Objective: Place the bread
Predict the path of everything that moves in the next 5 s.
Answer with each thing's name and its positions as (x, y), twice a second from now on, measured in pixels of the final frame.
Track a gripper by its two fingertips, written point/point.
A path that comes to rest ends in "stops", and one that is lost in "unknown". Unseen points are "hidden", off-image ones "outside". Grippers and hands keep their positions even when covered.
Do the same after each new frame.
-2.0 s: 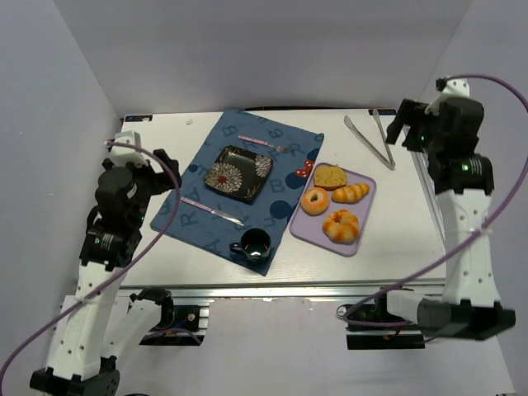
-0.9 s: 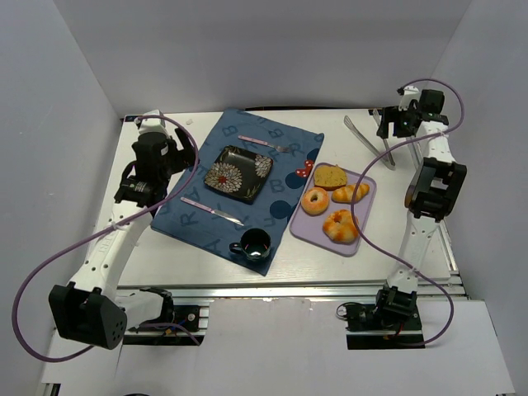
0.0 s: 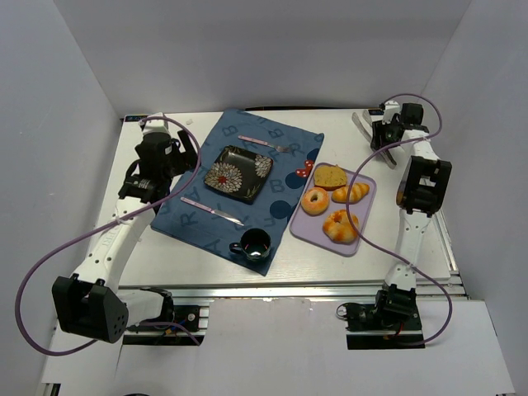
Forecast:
metal tongs: (375, 139) (381, 122) (378, 160) (352, 199) (345, 202) (339, 205) (330, 179) (278, 169) (257, 167) (252, 162) (294, 168)
small round bagel: (314, 200) (314, 200) (314, 200) (314, 200) (314, 200) (314, 200) (298, 170) (247, 167) (230, 170) (224, 172) (224, 172)
robot's left gripper: (167, 161)/(194, 153) (167, 156)/(194, 149) (161, 150)/(190, 145) (160, 155)/(190, 151) (158, 157)/(187, 153) (157, 158)/(187, 155) (156, 159)/(186, 155) (151, 160)/(182, 155) stops
robot's right gripper: (372, 146)/(382, 143) (383, 115)/(390, 115) (372, 173)/(382, 177) (346, 203)/(358, 207) (344, 206)/(357, 210) (337, 210)/(349, 214) (337, 183)/(345, 186) (266, 173)/(272, 174) (248, 173)/(257, 173) (250, 172)/(263, 172) (323, 165)/(339, 172)

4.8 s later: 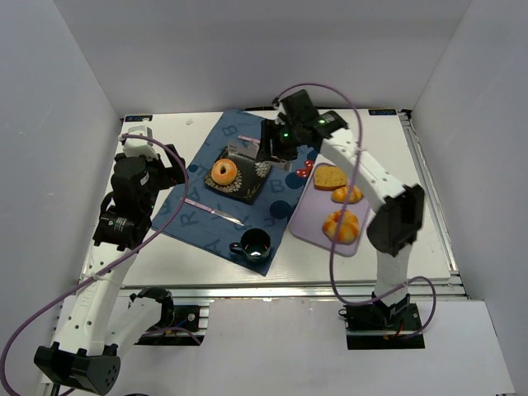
metal tongs: (259, 158) (331, 179) (369, 190) (364, 192) (346, 156) (294, 151) (270, 156) (272, 149) (340, 135) (368, 140) (375, 148)
striped croissant: (351, 193) (351, 193) (351, 193) (351, 193) (323, 152) (271, 153) (249, 167) stops
robot's right gripper: (258, 160)/(273, 160) (356, 181)/(371, 193) (361, 189)/(373, 201) (358, 192)/(367, 202) (365, 156)/(370, 161) (272, 149)/(277, 151) (269, 160)/(277, 162) (270, 153)/(284, 156) (336, 132)/(351, 138) (372, 137)/(387, 140) (369, 156)/(387, 158)

